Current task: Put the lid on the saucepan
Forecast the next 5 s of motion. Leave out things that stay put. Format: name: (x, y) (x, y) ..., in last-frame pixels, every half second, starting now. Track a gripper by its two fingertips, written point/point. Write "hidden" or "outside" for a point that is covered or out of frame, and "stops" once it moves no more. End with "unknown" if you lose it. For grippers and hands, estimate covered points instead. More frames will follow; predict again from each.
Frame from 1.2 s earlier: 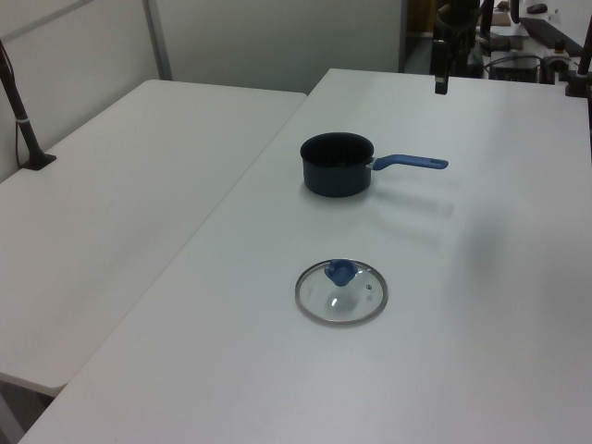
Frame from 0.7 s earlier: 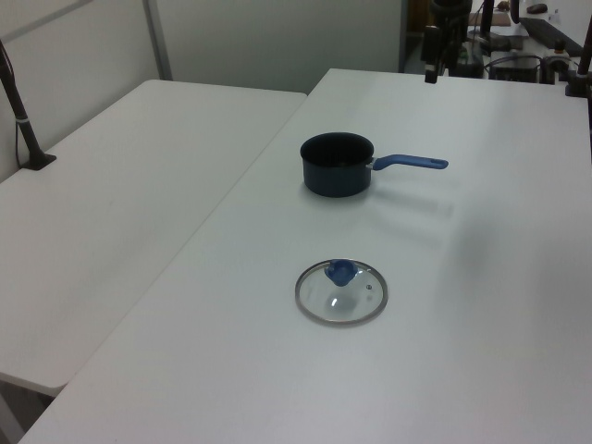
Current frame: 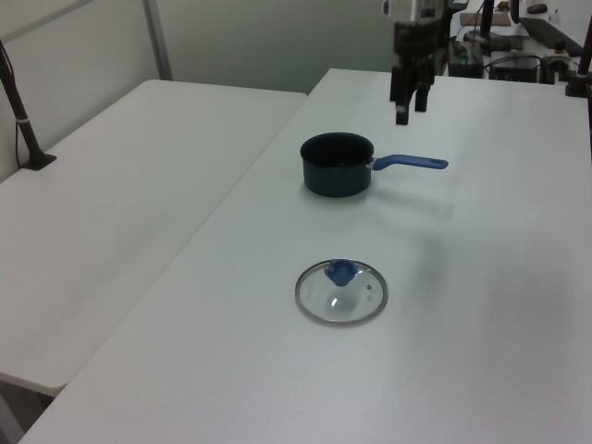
glass lid with blue knob: (341, 290) (341, 290) (341, 290) (341, 290) (340, 290) (338, 288) (339, 262) (351, 202) (350, 157) (344, 146) (341, 149)
gripper: (419, 114)/(402, 126) (370, 189)/(347, 207) (369, 242)/(348, 267) (355, 260)/(332, 286) (354, 268)/(331, 293) (350, 273)/(333, 292) (348, 248)/(331, 266) (363, 181)/(344, 196) (363, 138)/(342, 148) (357, 132)/(336, 139) (355, 138)/(334, 145)

